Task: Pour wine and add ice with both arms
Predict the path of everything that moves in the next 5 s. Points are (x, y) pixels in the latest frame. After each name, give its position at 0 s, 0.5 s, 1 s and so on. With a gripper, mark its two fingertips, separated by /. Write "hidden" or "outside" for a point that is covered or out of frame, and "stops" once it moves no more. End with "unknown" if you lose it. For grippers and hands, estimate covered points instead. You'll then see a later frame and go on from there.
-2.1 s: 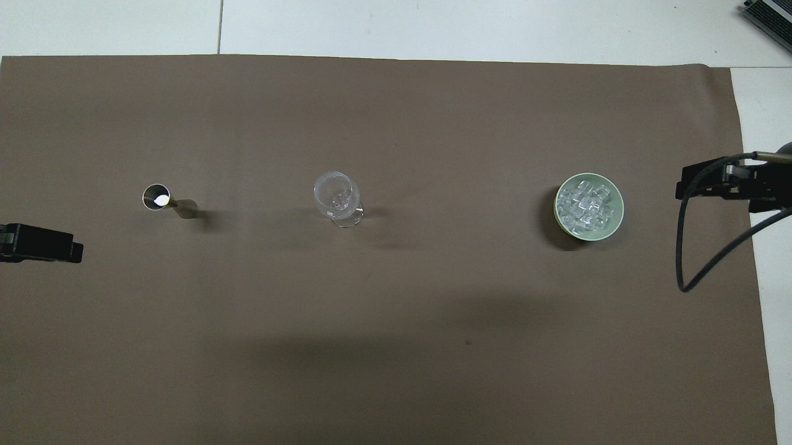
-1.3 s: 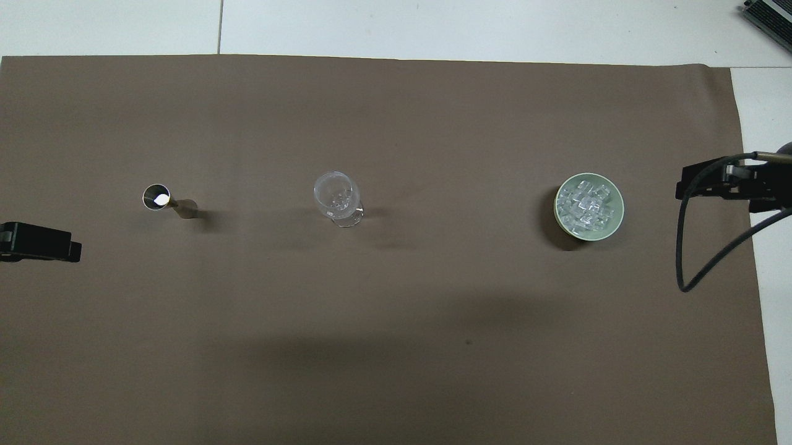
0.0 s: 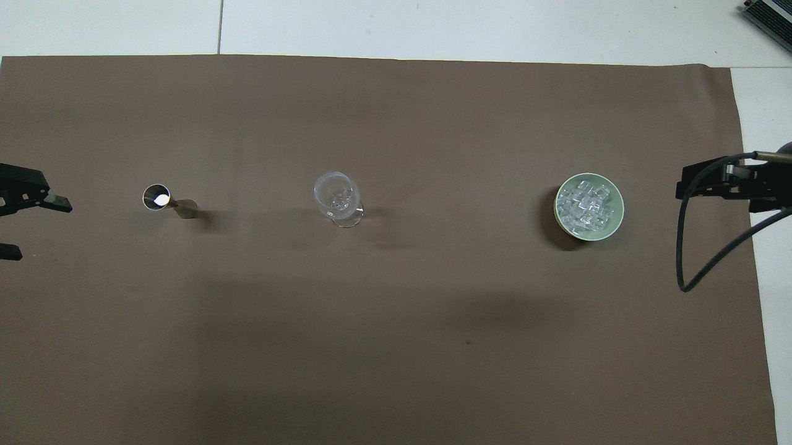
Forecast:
robot's left gripper: (67, 207)/(21, 251) (67, 189)/(32, 240) (53, 161)/(40, 218) (69, 151)/(74, 204) (114, 168)/(123, 214) (141, 187)/(149, 229) (152, 189)/(160, 231) (153, 190)/(161, 232) (160, 187)/(169, 229) (165, 183)/(175, 226) (167, 182)/(177, 223)

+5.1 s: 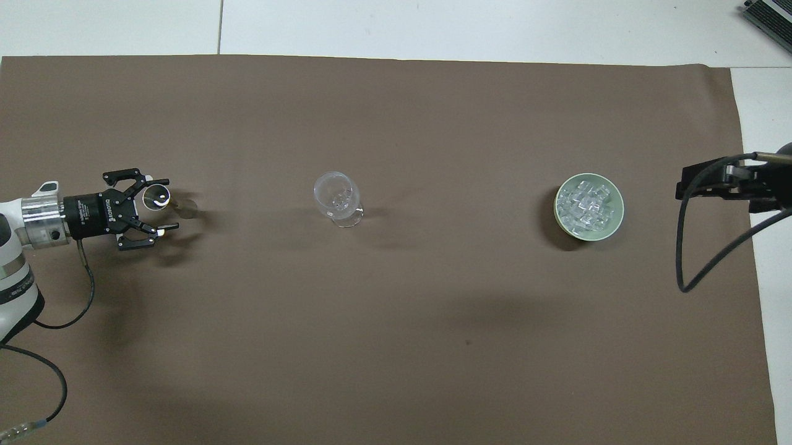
metal jigger: (170, 201) (170, 201) (170, 201) (171, 201) (170, 199) (167, 189) (176, 176) (209, 166) (244, 168) (260, 169) (285, 177)
robot's left gripper: (168, 183)/(178, 223) (173, 186)/(181, 218) (174, 187)/(181, 216) (178, 196)/(181, 206) (179, 195)/(181, 205) (175, 180)/(178, 190) (185, 162)/(187, 174) (215, 162)/(217, 174) (252, 165)/(255, 177) (277, 168)/(279, 180) (286, 172)/(289, 184)

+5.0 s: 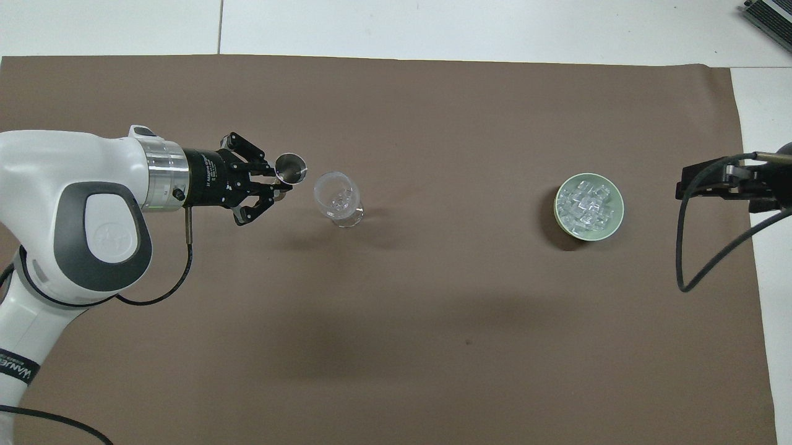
metal jigger: (285, 177) (289, 185) (292, 187) (297, 192) (306, 196) (308, 195) (305, 190) (305, 185) (308, 182) stops
robot's left gripper: (286, 172)/(289, 184) (293, 182)/(295, 194) (292, 184)/(293, 196) (300, 188)/(300, 200) (301, 186)/(301, 198) (301, 183)/(300, 195) (295, 175)/(294, 187) (295, 172)/(294, 185) (300, 171)/(299, 183) (301, 170)/(300, 183) (297, 165)/(296, 178)

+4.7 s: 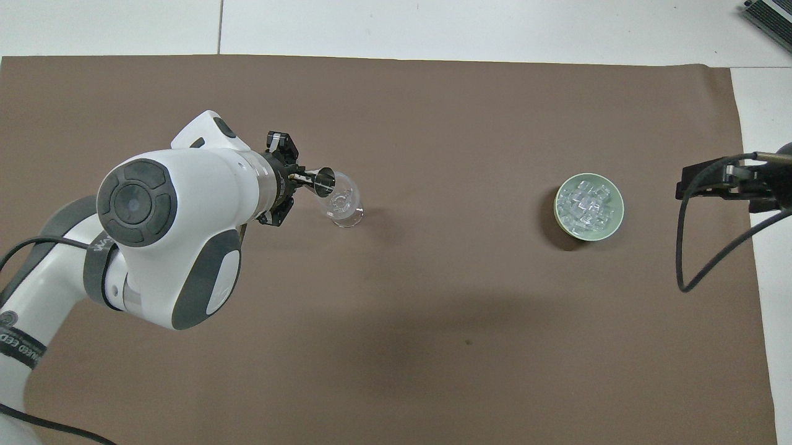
robot's left gripper: (300, 168)/(299, 180) (296, 164)/(295, 176) (300, 162)/(298, 174) (302, 162)/(299, 174) (299, 161)/(296, 172) (298, 157)/(295, 169) (299, 156)/(295, 167) (299, 155)/(294, 167) stops

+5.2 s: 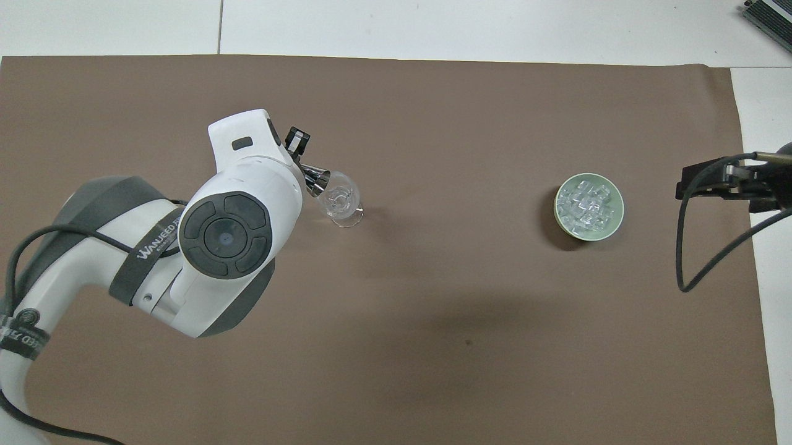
metal jigger: (307, 174) (311, 174) (309, 174) (311, 176) (311, 177) (309, 172) (305, 168) (270, 150) (205, 133) (172, 147) (167, 167)
robot's left gripper: (296, 156)/(291, 167) (296, 156)/(290, 168) (295, 156)/(289, 168) (296, 156)/(290, 168) (296, 157)/(290, 169) (295, 154)/(290, 165) (291, 152)/(289, 165) (257, 130)/(259, 144) (209, 134)/(212, 147) (181, 141)/(185, 152) (170, 161)/(175, 169)
robot's right gripper: (751, 203)/(681, 191) (751, 203)/(681, 191) (751, 203)/(681, 191) (751, 203)/(681, 191) (751, 203)/(681, 191) (751, 203)/(681, 191) (753, 187)/(683, 177) (737, 185)/(671, 178) (679, 205)/(624, 201) (633, 207)/(586, 203) (617, 205)/(578, 204)

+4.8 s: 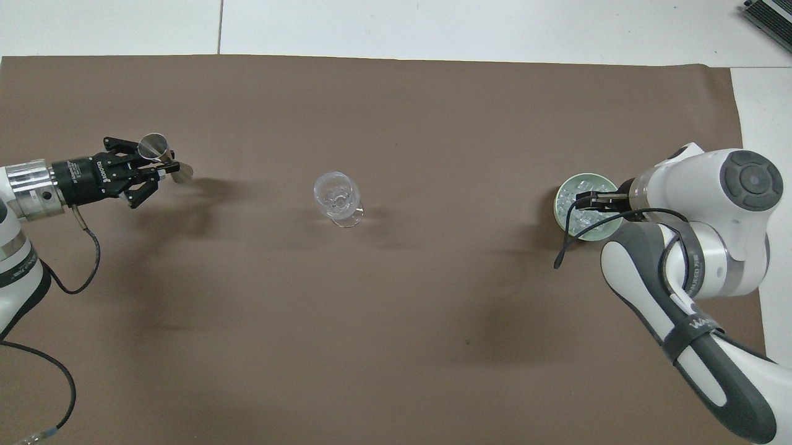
metal jigger: (166, 158) (170, 179) (170, 191) (172, 198) stops
robot's left gripper: (175, 154)/(179, 163) (177, 175)/(181, 184) (176, 186)/(180, 195) (178, 193)/(182, 202) (175, 192)/(182, 208) (164, 189)/(177, 229) (129, 188)/(132, 235) (104, 183)/(91, 230) (75, 184)/(35, 213) (89, 183)/(31, 190) (74, 206)/(8, 208)
robot's right gripper: (625, 207)/(581, 204) (608, 203)/(571, 201) (592, 203)/(578, 203) (591, 200)/(581, 200) (600, 178)/(589, 177) (629, 180)/(616, 180) (587, 177)/(574, 176) (499, 183)/(486, 180) (410, 179)/(397, 174) (356, 181)/(342, 176) (342, 178)/(329, 173)

